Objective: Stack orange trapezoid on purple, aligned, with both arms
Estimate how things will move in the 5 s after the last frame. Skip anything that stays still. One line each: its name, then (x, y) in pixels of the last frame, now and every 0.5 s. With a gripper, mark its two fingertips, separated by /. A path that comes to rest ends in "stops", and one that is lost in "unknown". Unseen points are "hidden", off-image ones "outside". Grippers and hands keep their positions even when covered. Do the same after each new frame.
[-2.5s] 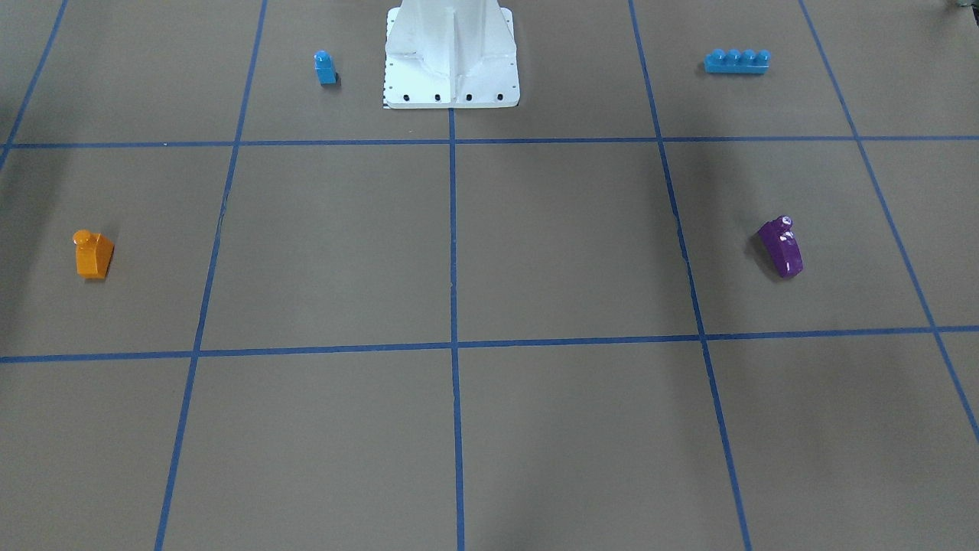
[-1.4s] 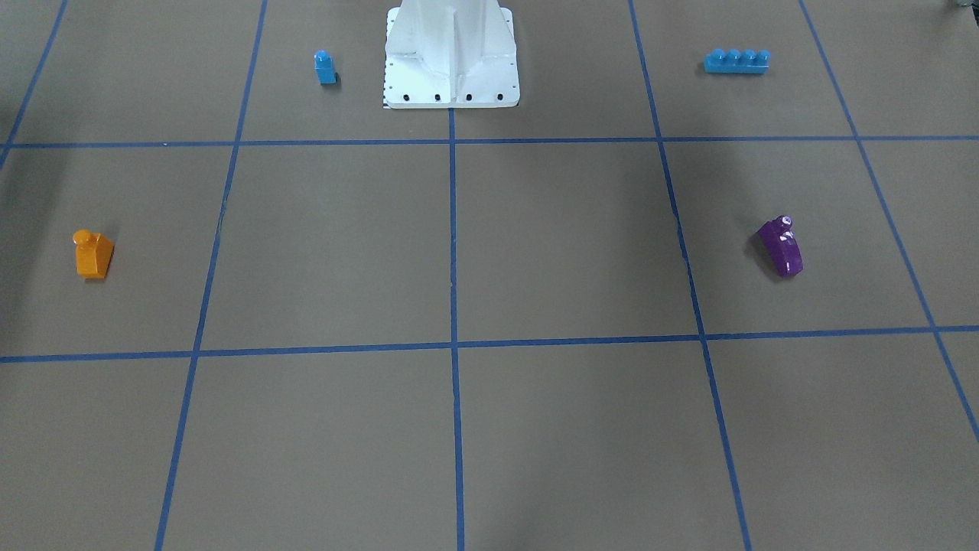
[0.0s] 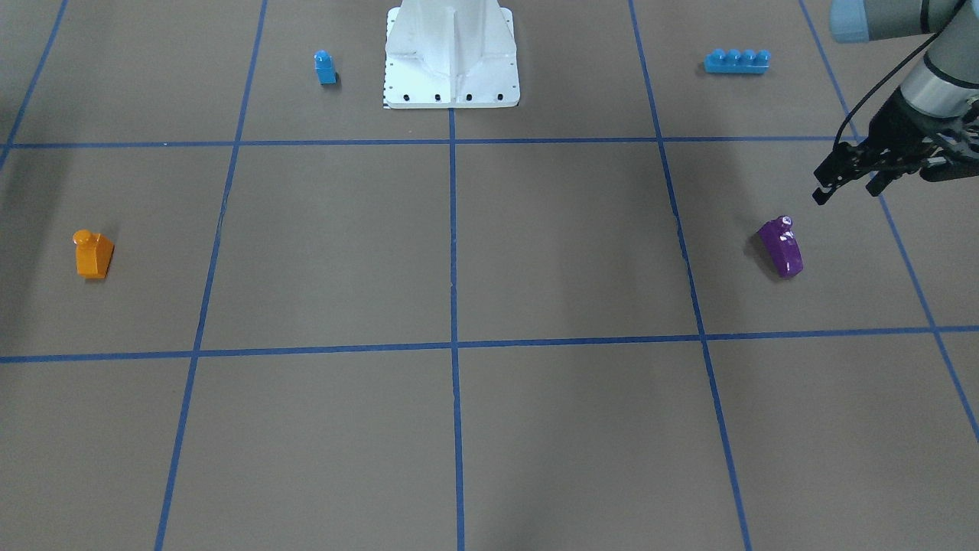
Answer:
purple trapezoid block: (780, 246) (780, 246) (780, 246) (775, 244) (769, 241) (683, 257) (590, 276) (496, 295) (471, 298) (455, 298) (450, 298)
robot's left gripper: (870, 195)/(819, 203) (835, 219)/(787, 228) (809, 237)/(762, 245) (794, 245)/(763, 250) (776, 240)/(758, 243) (712, 239)/(692, 240) (590, 274)/(569, 270) (505, 296)/(484, 291) (470, 305)/(450, 300) (458, 303)/(439, 296) (464, 301)/(424, 285)

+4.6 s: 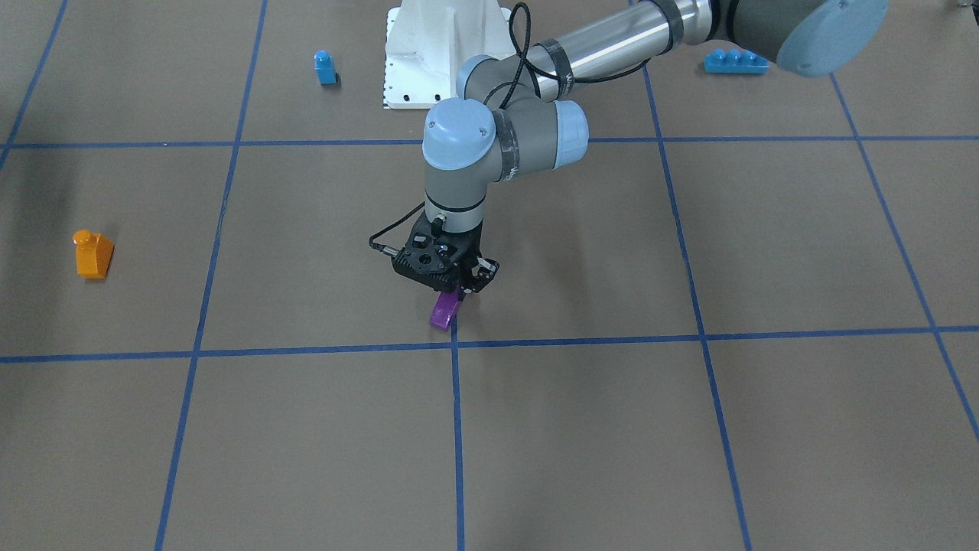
orange trapezoid block: (93, 254) (93, 254) (93, 254) (93, 254) (93, 254) (93, 254) (94, 253) (103, 254) (141, 260) (260, 258) (380, 255)
robot's left gripper: (456, 302)/(436, 294) (468, 303)/(420, 283) (485, 309)/(430, 289) (540, 277)/(476, 260) (613, 265)/(548, 248) (633, 265)/(567, 247) (641, 260)/(576, 242) (645, 258)/(581, 241) (683, 262)/(618, 243) (815, 276)/(744, 253) (892, 275)/(819, 252)
robot's right gripper: outside outside outside (32, 247)/outside (90, 244)/(28, 247) (109, 252)/(52, 256) (109, 255)/(59, 260) (98, 255)/(78, 257) (118, 254)/(96, 255) (266, 267)/(244, 264) (425, 252)/(405, 246)

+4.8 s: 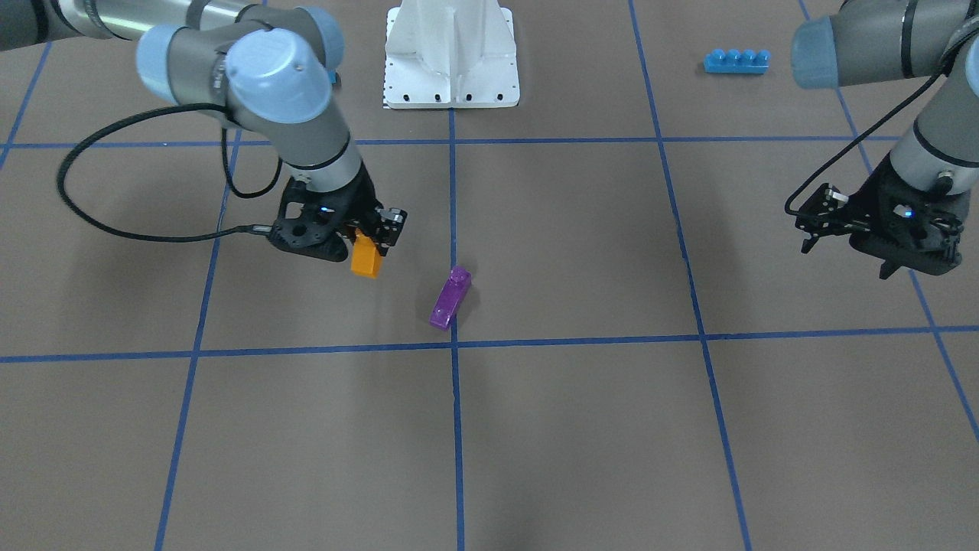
orange trapezoid block: (367, 253) (397, 258) (426, 263) (456, 268) (458, 270) (461, 273) (460, 274) (456, 273) stops
robot's left gripper: (874, 276)/(801, 252) (896, 276)/(824, 253) (895, 280)/(824, 256) stops
robot's right gripper: (369, 259)/(348, 254) (461, 257)/(441, 249) (466, 272)/(448, 262) (464, 277)/(447, 266) (468, 289)/(450, 278) (472, 284)/(454, 274) (463, 284)/(446, 273) stops

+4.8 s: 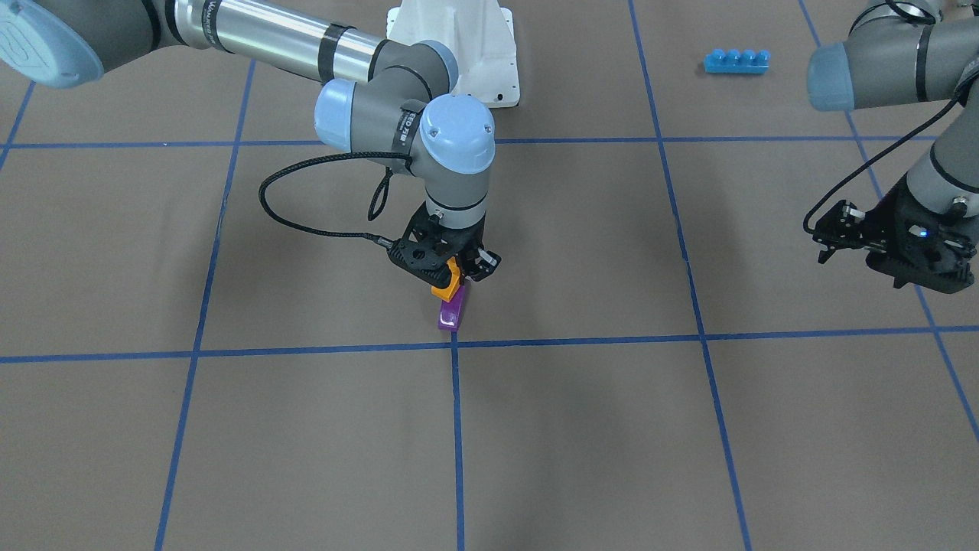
robot's left gripper: (893, 284)/(823, 262) (893, 284)/(823, 262) (893, 285)/(823, 263) (894, 287)/(824, 264) (894, 290)/(825, 268) (894, 291)/(825, 268) (897, 291)/(827, 269) (975, 277)/(903, 253) outside/(957, 231) outside outside
robot's right gripper: (458, 287)/(441, 277) (459, 286)/(442, 278) (461, 286)/(443, 278) (465, 286)/(447, 279) (468, 286)/(449, 279) (472, 287)/(448, 279) (486, 294)/(433, 277) (377, 316)/(318, 303) (142, 330)/(72, 329) outside outside

